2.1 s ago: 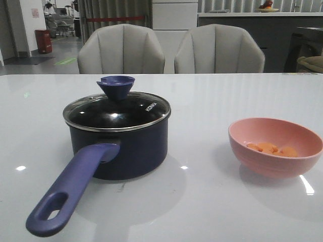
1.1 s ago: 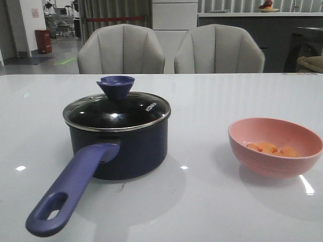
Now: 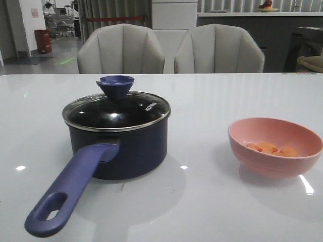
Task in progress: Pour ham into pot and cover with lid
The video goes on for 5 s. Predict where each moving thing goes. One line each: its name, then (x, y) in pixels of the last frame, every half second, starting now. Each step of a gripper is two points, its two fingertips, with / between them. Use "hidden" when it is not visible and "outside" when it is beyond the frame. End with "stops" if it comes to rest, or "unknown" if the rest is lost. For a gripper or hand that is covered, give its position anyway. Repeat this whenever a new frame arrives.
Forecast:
glass lid with blue knob: (117, 107) (117, 107) (117, 107) (117, 107) (117, 107) (117, 107) (117, 107) (117, 107) (116, 107) (108, 100) (95, 89)
left gripper: outside outside outside outside (51, 40)/(105, 40) (90, 73)/(142, 75) (96, 89)/(144, 91) (99, 94)/(140, 96) (100, 93)/(140, 94) (92, 85)/(131, 87) (79, 74)/(119, 75)

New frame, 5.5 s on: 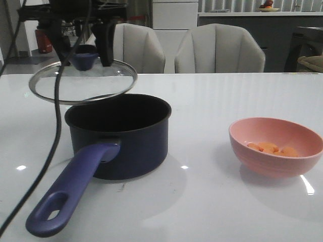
glass lid with blue knob: (83, 79) (47, 114) (11, 149) (5, 156) stops

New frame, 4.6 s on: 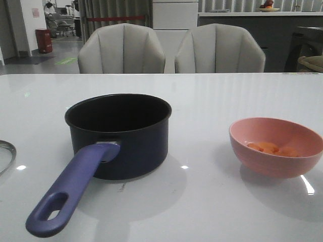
pink bowl: (276, 147) (276, 147) (274, 146) (255, 110) (225, 53) (139, 36) (118, 30) (109, 41) (112, 49) (128, 40) (201, 44)
orange ham slices: (273, 151) (273, 151) (271, 149) (251, 115) (219, 59) (139, 55) (120, 54) (117, 76) (126, 99) hidden hidden
right gripper: outside (294, 135)/(318, 133) (296, 142)/(311, 143) (278, 113)/(287, 116) (246, 57)/(256, 59) (164, 37)/(172, 40) (138, 31)/(145, 35) (128, 58)/(135, 62) (131, 71)/(139, 75) (146, 56)/(153, 60) (221, 51)/(230, 55)

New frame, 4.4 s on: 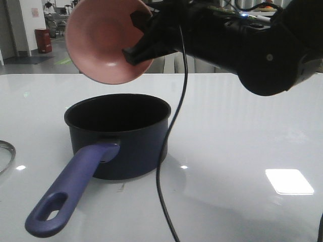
pink bowl: (110, 39) (182, 43) (255, 47) (267, 80) (279, 113) (292, 147) stops
right gripper: (127, 57)/(134, 61) (202, 52)/(211, 56) (278, 48)/(288, 51) (288, 59)/(299, 61) (298, 70)/(311, 71) (309, 81)/(322, 81) (314, 19)/(322, 19) outside outside outside outside

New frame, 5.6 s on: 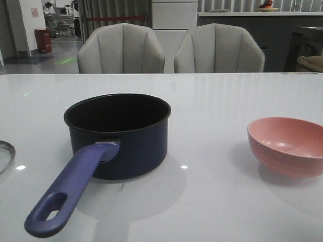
glass lid with blue knob: (7, 157) (7, 157) (7, 157) (7, 157) (7, 157) (8, 149) (21, 134) (54, 108) (88, 81) (111, 71) (117, 91)
left gripper: outside outside outside outside outside outside outside outside outside (89, 57)/(126, 59) (95, 76)/(133, 79)

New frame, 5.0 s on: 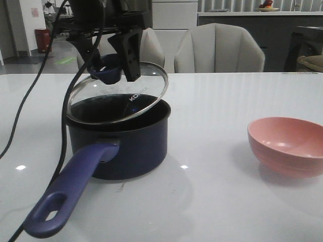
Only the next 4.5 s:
glass lid with blue knob: (117, 91) (120, 100) (117, 102) (115, 104) (114, 105) (117, 105) stops
left gripper: (95, 76)/(133, 79) (100, 85)/(136, 90) (98, 85)/(137, 90) (97, 85)/(139, 89) (96, 84)/(141, 88) (93, 68)/(140, 70) (82, 37)/(130, 39) outside outside outside

